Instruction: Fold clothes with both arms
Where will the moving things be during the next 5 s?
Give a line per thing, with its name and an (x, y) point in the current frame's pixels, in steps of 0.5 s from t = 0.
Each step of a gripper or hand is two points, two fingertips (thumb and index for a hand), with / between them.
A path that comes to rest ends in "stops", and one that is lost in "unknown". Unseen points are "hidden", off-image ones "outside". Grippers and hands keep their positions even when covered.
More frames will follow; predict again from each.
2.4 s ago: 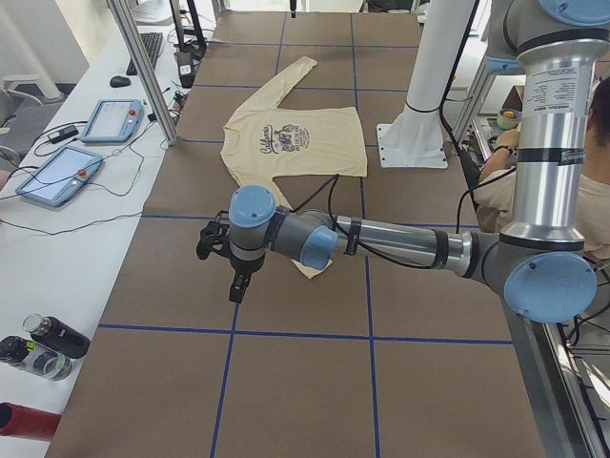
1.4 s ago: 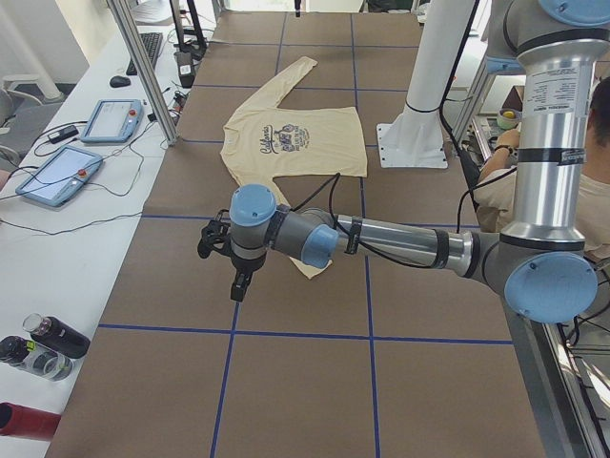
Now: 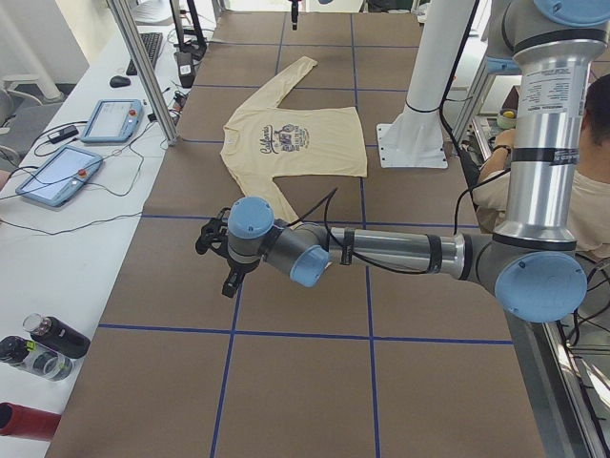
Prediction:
robot's right gripper: (295, 30)/(296, 23) (294, 37)/(297, 30) (296, 44)/(300, 37) (301, 52)/(304, 45) (300, 57)/(303, 51) (302, 58)/(305, 52) (303, 58)/(306, 53) (304, 59)/(306, 53) (304, 59)/(306, 55) (303, 57)/(303, 57) (299, 54)/(299, 54)

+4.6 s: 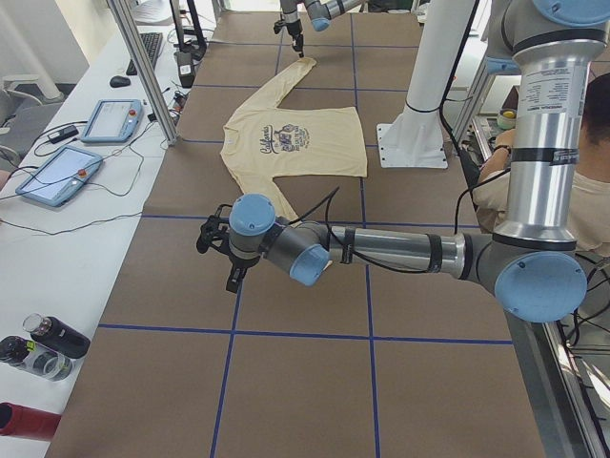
robot's left gripper: (235, 284)/(248, 255) (235, 282)/(248, 253) (235, 281)/(248, 251) (235, 281)/(248, 252) (235, 282)/(248, 252) (235, 285)/(248, 255) (236, 289)/(248, 259) (236, 289)/(248, 260) (236, 289)/(248, 259) (242, 281)/(254, 252) (272, 271)/(280, 244)
robot's right gripper: (302, 57)/(302, 57) (297, 54)/(297, 54) (282, 63)/(282, 63) (269, 84)/(269, 84) (255, 100)/(255, 100) (256, 118)/(256, 118) (259, 134)/(259, 134) (265, 145)/(265, 145) (266, 153)/(266, 153) (259, 155)/(265, 150) (263, 129)/(271, 124)

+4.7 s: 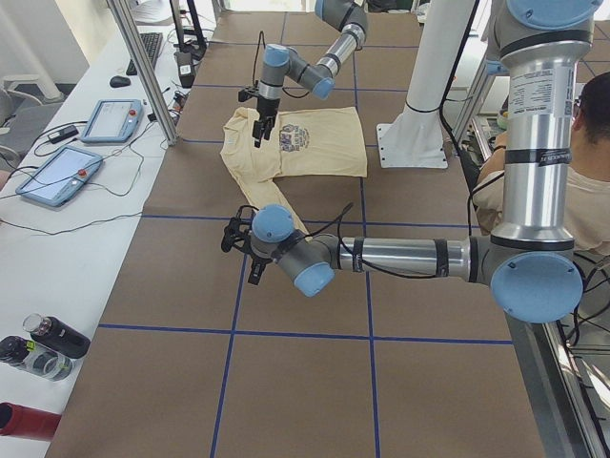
robot's left gripper: (255, 275)/(265, 247) (288, 276)/(293, 248) (307, 278)/(310, 256) (309, 280)/(312, 261) (305, 283)/(308, 266) (307, 281)/(309, 267) (308, 280)/(310, 267) (309, 274)/(310, 271) (304, 244)/(304, 244) (269, 177)/(269, 176) (265, 118)/(265, 118)
robot's right gripper: (258, 147)/(266, 140) (268, 112)/(276, 108) (273, 96)/(281, 91) (273, 95)/(281, 90) (273, 95)/(281, 90) (273, 95)/(281, 90) (274, 95)/(282, 91) (274, 95)/(282, 91) (273, 93)/(281, 88) (273, 83)/(280, 78) (272, 76)/(279, 72)

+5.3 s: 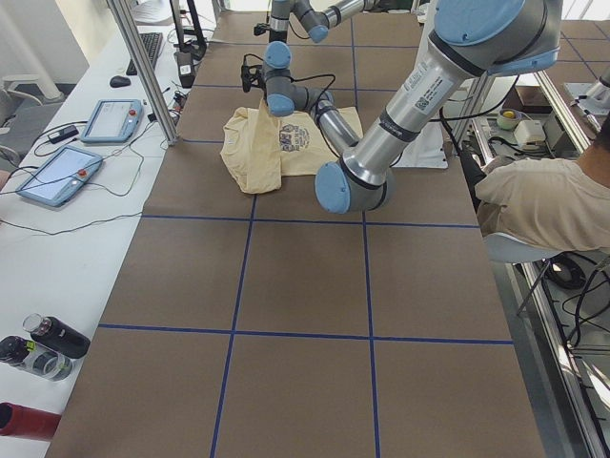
hand on the right: outside outside outside outside outside outside (531, 159)/(529, 154) (535, 152)/(533, 147) (536, 150)/(533, 144) stops
robot's left gripper: (266, 99)/(266, 99) (273, 92)/(273, 91) (276, 91)/(276, 91) (279, 90)/(279, 90) (279, 91)/(279, 91) (280, 99)/(279, 83) (285, 120)/(284, 99) (294, 129)/(292, 107) (297, 132)/(296, 111) (298, 127)/(297, 105) (299, 128)/(297, 106)
robot's right gripper: (271, 75)/(278, 70) (271, 75)/(278, 70) (273, 75)/(280, 70) (273, 74)/(280, 70) (273, 75)/(280, 70) (274, 78)/(281, 72) (290, 94)/(298, 89) (318, 104)/(326, 98) (333, 107)/(342, 102) (347, 109)/(354, 105) (350, 108)/(357, 104)

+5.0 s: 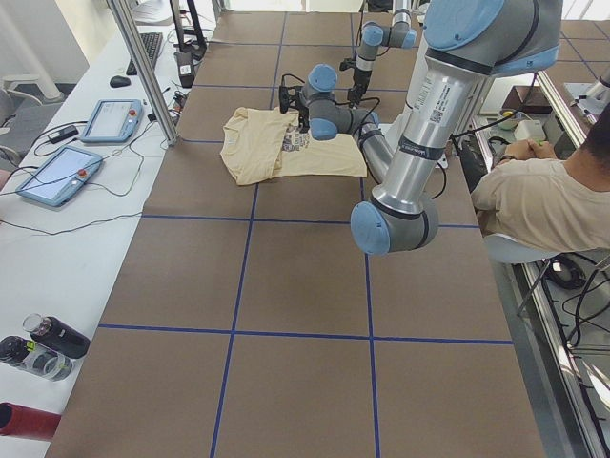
hand on the left: (531, 148)/(528, 141) (528, 147)/(525, 140) (526, 146)/(522, 140) (525, 144)/(521, 137) (525, 139)/(522, 132) (526, 135)/(523, 127) outside outside outside outside outside
hand on the right: (534, 148)/(531, 141) (531, 147)/(528, 140) (528, 146)/(525, 140) (527, 144)/(524, 137) (528, 139)/(526, 132) (528, 135)/(527, 127) outside outside outside outside outside
robot's left gripper: (299, 128)/(297, 106) (299, 130)/(298, 107) (300, 131)/(298, 108) (299, 131)/(298, 109) (300, 132)/(298, 109) (301, 133)/(300, 110) (325, 154)/(322, 131) (356, 165)/(349, 145) (369, 173)/(362, 156) (373, 177)/(367, 164) (373, 178)/(368, 167)
robot's right gripper: (350, 108)/(357, 104) (350, 108)/(356, 104) (351, 108)/(357, 104) (352, 109)/(357, 105) (354, 108)/(355, 108) (354, 103)/(354, 103) (362, 100)/(362, 100) stops

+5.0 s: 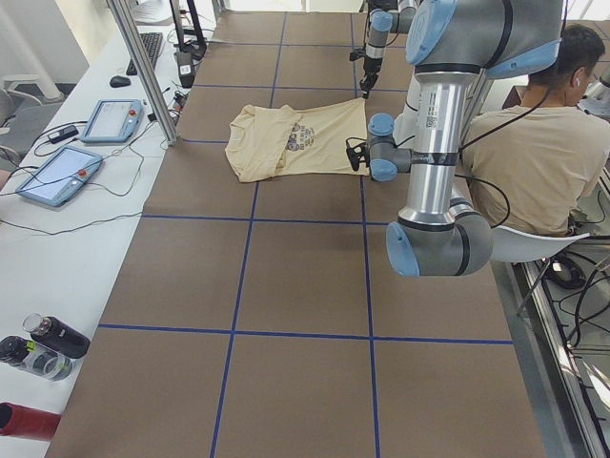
pale yellow long-sleeve shirt: (296, 141) (296, 141) (296, 141) (296, 141) (292, 138) (286, 137) (278, 138) (271, 140) (267, 141) stops
hand on the right: outside outside outside outside (520, 150)/(518, 141) (520, 150)/(518, 141) (520, 149)/(518, 141) (520, 149)/(518, 141) (523, 152)/(521, 145) (528, 158)/(526, 152) (532, 164)/(531, 159)
robot's left gripper: (373, 178)/(368, 167) (372, 178)/(368, 168) (370, 177)/(367, 170) (365, 170)/(365, 170) (366, 150)/(366, 150) (349, 129)/(349, 129) (300, 138)/(300, 138) (276, 149)/(276, 149) (257, 152)/(257, 151) (245, 159)/(245, 159) (240, 168)/(240, 167)
robot's right gripper: (365, 98)/(365, 98) (365, 98)/(365, 98) (365, 98)/(365, 98) (365, 98)/(365, 98) (364, 95)/(364, 95) (346, 85)/(346, 85) (308, 84)/(308, 84) (275, 83)/(275, 83) (254, 85)/(254, 85) (245, 91)/(245, 91) (245, 99)/(245, 99)

